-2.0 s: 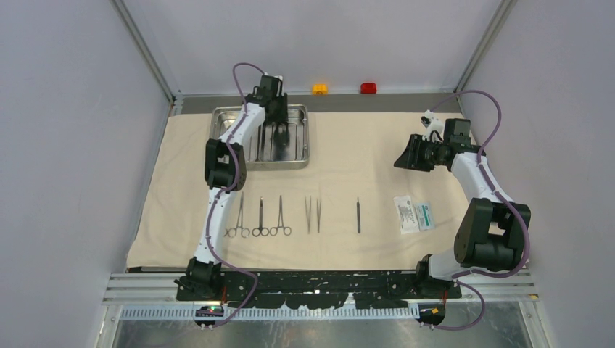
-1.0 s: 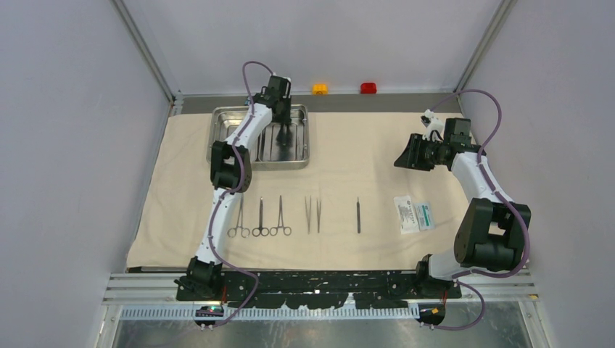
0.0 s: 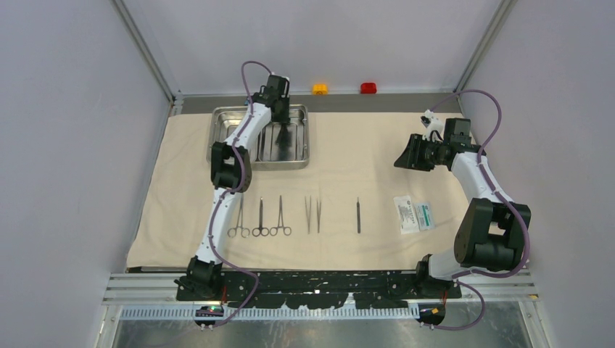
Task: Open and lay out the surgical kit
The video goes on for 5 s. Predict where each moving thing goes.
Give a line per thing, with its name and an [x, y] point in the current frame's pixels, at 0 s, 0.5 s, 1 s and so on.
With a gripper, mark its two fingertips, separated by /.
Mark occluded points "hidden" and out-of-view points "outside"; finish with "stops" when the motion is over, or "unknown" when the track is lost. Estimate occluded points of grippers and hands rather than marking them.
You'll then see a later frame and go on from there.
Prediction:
robot's left gripper: [284, 122]/[285, 122] [282, 116]/[283, 116] [287, 110]/[287, 110] [277, 122]/[285, 121] [273, 126]/[281, 125] [272, 126]/[280, 125] [275, 123]/[282, 122] [280, 119]/[285, 118] stops

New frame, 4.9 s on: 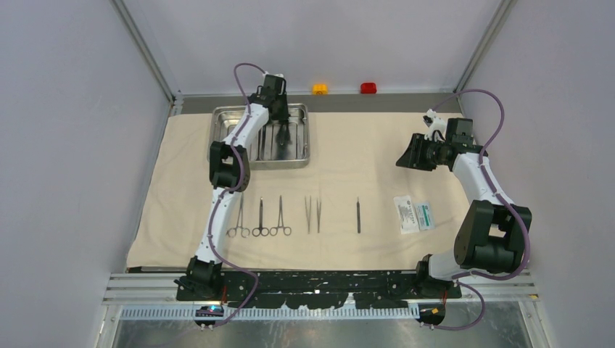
dark scalpel handle: [283, 134] [283, 134] [283, 134] [283, 134] [282, 132] [282, 127] [304, 142] [352, 188] [362, 207] [369, 213] [372, 215]
robot's left gripper: [284, 118]/[287, 118] [283, 119]/[288, 119] [284, 120]/[286, 119] [285, 120]/[285, 120] [284, 121]/[284, 121] [286, 111]/[287, 111] [306, 123]/[307, 123] [359, 169]/[360, 169] [363, 192]/[363, 192] [372, 198]/[373, 198] [371, 197]/[371, 197]
robot's right gripper: [397, 163]/[406, 165] [397, 163]/[406, 165] [397, 163]/[405, 165] [397, 163]/[405, 165] [397, 163]/[405, 165] [397, 163]/[405, 165] [397, 161]/[405, 162] [404, 154]/[412, 155] [413, 154]/[422, 156] stops

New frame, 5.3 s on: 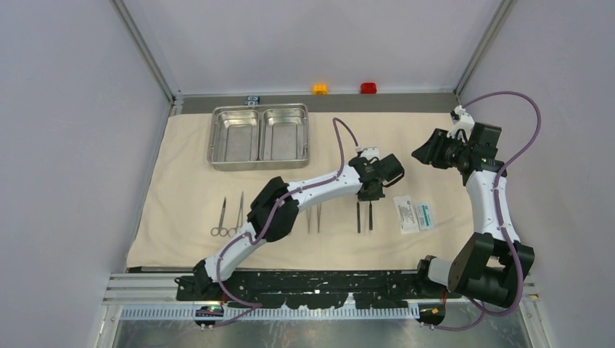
robot's left gripper: [370, 197]/[370, 197] [368, 196]/[368, 196] [365, 195]/[366, 195] [363, 197]/[363, 197] [363, 197]/[364, 197] [362, 197]/[365, 197] [360, 194]/[366, 194] [349, 152]/[356, 153] [286, 122]/[293, 124] [285, 124]/[295, 128] [287, 132]/[301, 137]

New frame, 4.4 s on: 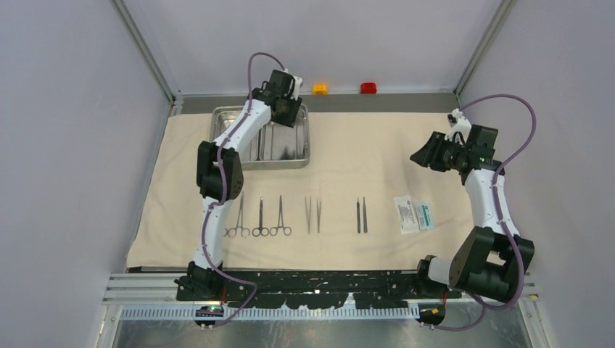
robot's left gripper: [285, 123]/[294, 126] [287, 131]/[300, 136] [289, 141]/[302, 147] [287, 137]/[296, 141] [289, 138]/[296, 140] [292, 140]/[301, 141] [291, 139]/[300, 141] [292, 138]/[299, 140] [293, 137]/[295, 138] [294, 145]/[295, 145] [302, 149]/[302, 149]

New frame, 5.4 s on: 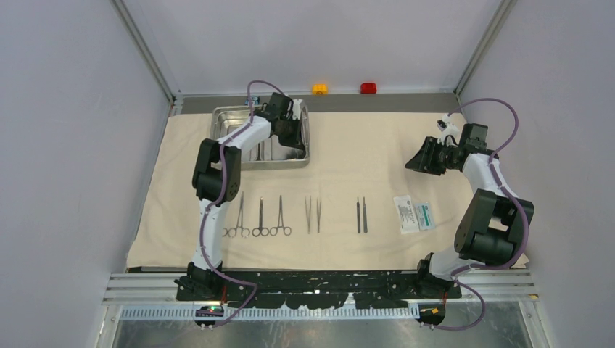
steel tweezers: [301, 142] [296, 143] [291, 144] [287, 143] [285, 141] [284, 140] [283, 140] [281, 136] [277, 132] [283, 137] [305, 172]
thin steel instrument: [302, 144] [298, 145] [294, 145] [291, 145] [290, 145] [290, 145] [290, 146] [288, 149] [288, 149] [288, 149] hidden
robot's left gripper: [303, 148]/[303, 148] [301, 144]/[301, 144] [291, 136]/[291, 136] [285, 129]/[286, 129] [281, 121]/[288, 122] [282, 132]/[287, 133] [282, 132]/[285, 132] [283, 129]/[284, 129] [277, 124]/[278, 124] [278, 132]/[279, 132] [302, 169]/[302, 168]

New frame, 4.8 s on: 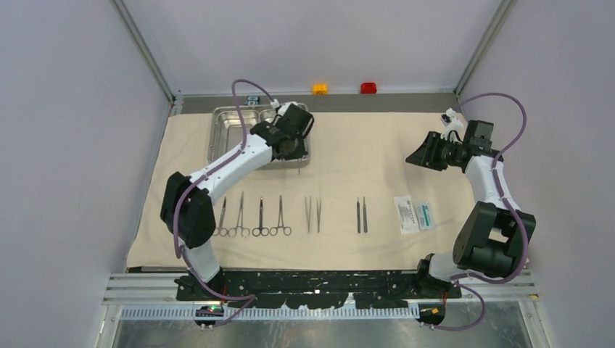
steel tweezers: [299, 161] [318, 197] [328, 206] [329, 210] [326, 212] stops
robot's left gripper: [296, 154]/[297, 154] [316, 187]/[316, 187] [327, 199]/[328, 199] [327, 204]/[328, 204] [324, 207]/[325, 207] [324, 207]/[325, 207] [326, 209]/[327, 209] [326, 210]/[327, 210] [326, 210]/[327, 210] [325, 211]/[328, 210] [326, 194]/[335, 194]

